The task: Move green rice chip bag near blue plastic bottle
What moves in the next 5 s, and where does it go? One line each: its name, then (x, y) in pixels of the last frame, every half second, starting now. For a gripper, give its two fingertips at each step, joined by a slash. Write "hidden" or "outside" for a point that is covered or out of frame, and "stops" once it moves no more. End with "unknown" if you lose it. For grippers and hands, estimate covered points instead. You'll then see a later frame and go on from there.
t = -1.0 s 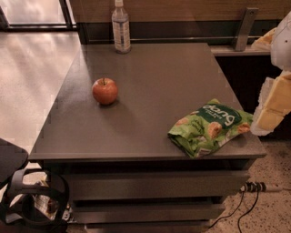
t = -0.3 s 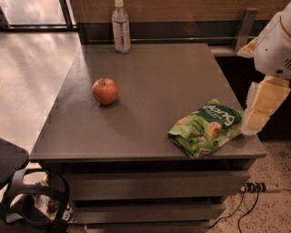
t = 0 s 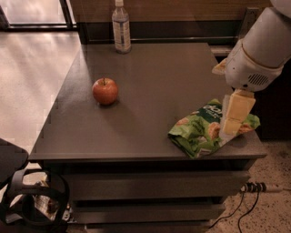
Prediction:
green rice chip bag: (211, 128) (212, 128) (214, 128) (213, 127) (210, 127) (211, 122) (218, 109) (227, 79) (221, 50) (211, 39) (205, 34)
robot gripper: (225, 138)/(212, 71) (216, 145)/(203, 83) (208, 152)/(194, 94) (204, 149)/(191, 107) (201, 146)/(193, 113) (203, 140)/(197, 112) (208, 126)/(205, 98) (216, 96)/(215, 69) (212, 66)/(212, 40) (200, 55)/(201, 29) (193, 49)/(196, 25)

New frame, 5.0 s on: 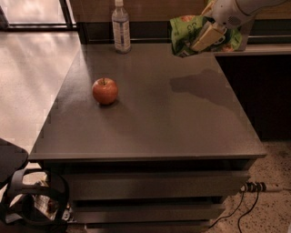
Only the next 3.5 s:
green rice chip bag: (205, 34) (198, 33) (189, 33) (183, 35) (173, 36) (166, 37) stops
robot gripper: (193, 49)/(196, 25) (185, 48)/(189, 25) (177, 46)/(180, 25) (172, 47)/(175, 27) (163, 47)/(166, 29) (157, 48)/(159, 30) (156, 48)/(158, 28) (155, 47)/(158, 26)

